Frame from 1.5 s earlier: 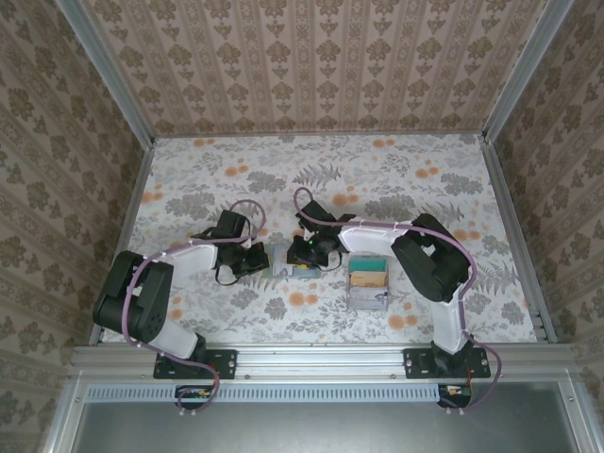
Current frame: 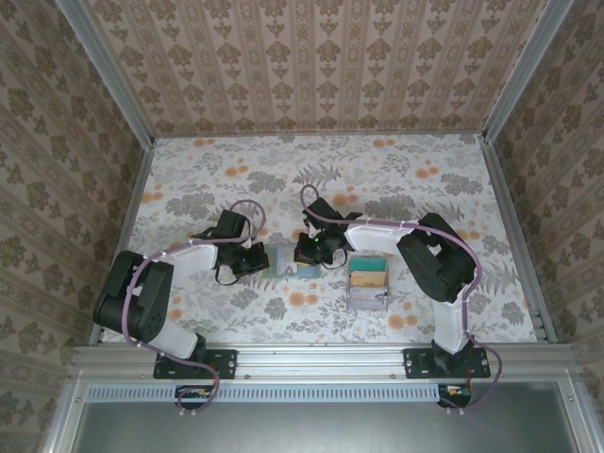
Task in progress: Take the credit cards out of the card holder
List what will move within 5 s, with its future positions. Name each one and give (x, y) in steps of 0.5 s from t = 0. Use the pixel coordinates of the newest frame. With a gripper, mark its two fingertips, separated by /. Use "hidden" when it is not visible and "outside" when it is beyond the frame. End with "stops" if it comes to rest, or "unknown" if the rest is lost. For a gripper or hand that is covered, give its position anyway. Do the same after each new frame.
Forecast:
white credit card: (288, 260) (296, 258) (304, 256) (333, 272) (362, 288) (368, 294) stops
robot's left gripper: (267, 266)/(267, 266) (267, 266)/(267, 266) (264, 265)/(270, 263) (257, 245)/(277, 238) (244, 235)/(270, 226) (240, 242)/(267, 232) (239, 243)/(265, 232) stops
robot's right gripper: (297, 261)/(298, 261) (304, 258)/(305, 258) (310, 246)/(311, 246) (338, 244)/(338, 243) (369, 275)/(369, 275) (379, 290)/(379, 289) (373, 288)/(373, 287) (369, 282)/(369, 281) stops

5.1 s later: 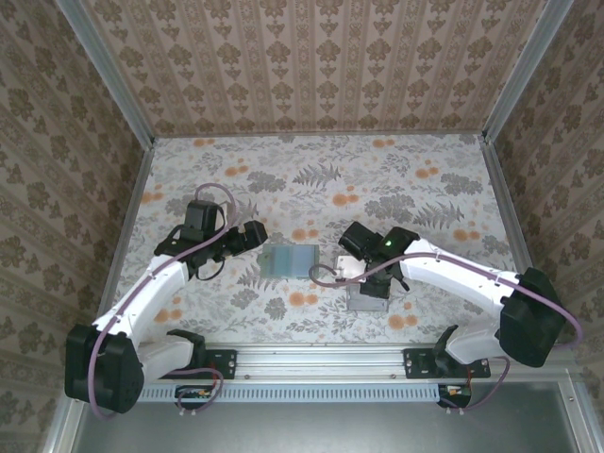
robot's left gripper: (237, 246)/(263, 234) (236, 246)/(262, 235) (236, 246)/(262, 235) (236, 247)/(262, 235) (240, 248)/(262, 238) (255, 260)/(265, 256) (260, 266)/(270, 262) (264, 270)/(273, 266) (273, 267)/(282, 264) (276, 264)/(294, 259) (271, 259)/(295, 253)
robot's right gripper: (370, 284)/(370, 283) (372, 283)/(372, 282) (365, 274)/(365, 273) (366, 277)/(367, 273) (331, 242)/(335, 239) (317, 253)/(318, 253) (314, 259)/(320, 259) (313, 261)/(319, 262) (313, 261)/(319, 262) (313, 261)/(320, 261) (313, 256)/(321, 257)

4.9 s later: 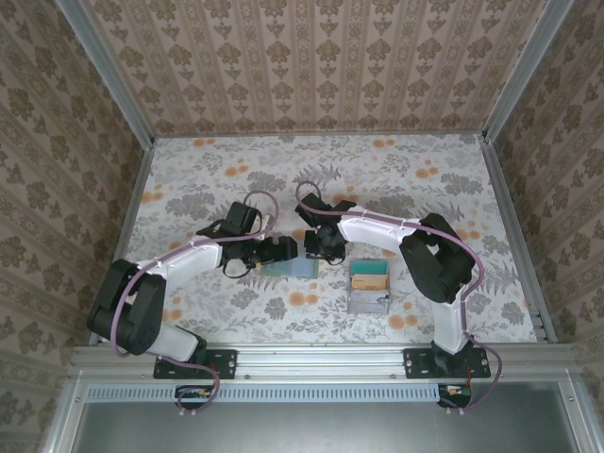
robot's left gripper: (271, 260)/(295, 254) (275, 261)/(298, 256) (274, 261)/(297, 257) (266, 259)/(286, 253) (267, 263)/(288, 257) (271, 264)/(293, 259) (279, 263)/(299, 257) (287, 259)/(306, 253) (288, 251)/(306, 245) (270, 249)/(290, 242) (270, 259)/(291, 253)

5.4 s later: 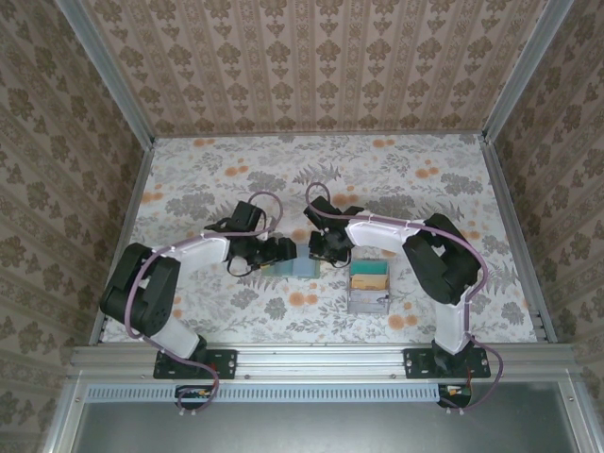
robot's left gripper: (274, 262)/(294, 257) (289, 261)/(308, 256) (303, 252)/(321, 246) (283, 237)/(301, 230) (239, 254)/(258, 241) stops
robot's right gripper: (315, 257)/(322, 258) (316, 258)/(322, 259) (327, 247)/(334, 249) (319, 246)/(329, 248) (283, 253)/(298, 253) (279, 259)/(297, 258) (282, 263)/(297, 262) (290, 263)/(303, 261) (289, 257)/(304, 256) (283, 262)/(299, 260) (283, 264)/(299, 262)

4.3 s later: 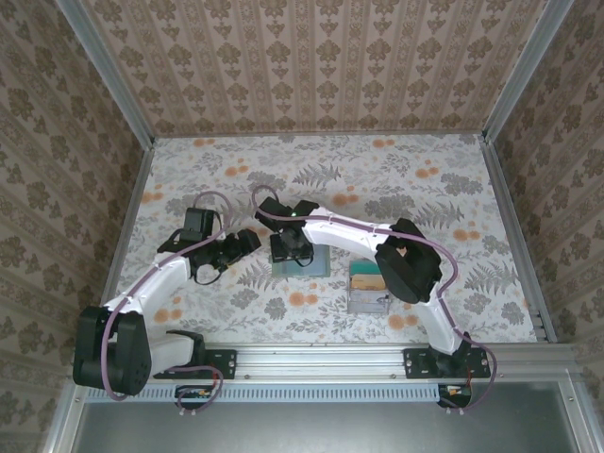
robot's left gripper: (239, 257)/(258, 245) (239, 257)/(258, 245) (239, 257)/(258, 245) (239, 257)/(258, 245) (239, 258)/(258, 245) (239, 258)/(258, 245) (239, 258)/(258, 245) (239, 259)/(258, 246) (240, 258)/(258, 246) (243, 258)/(261, 246) (266, 263)/(270, 261)
robot's right gripper: (281, 257)/(297, 255) (282, 264)/(299, 262) (286, 265)/(297, 264) (283, 264)/(300, 262) (279, 267)/(299, 265) (283, 267)/(296, 266) (290, 267)/(298, 266) (300, 262)/(311, 261) (310, 261)/(323, 260) (318, 252)/(332, 252) (297, 254)/(302, 254)

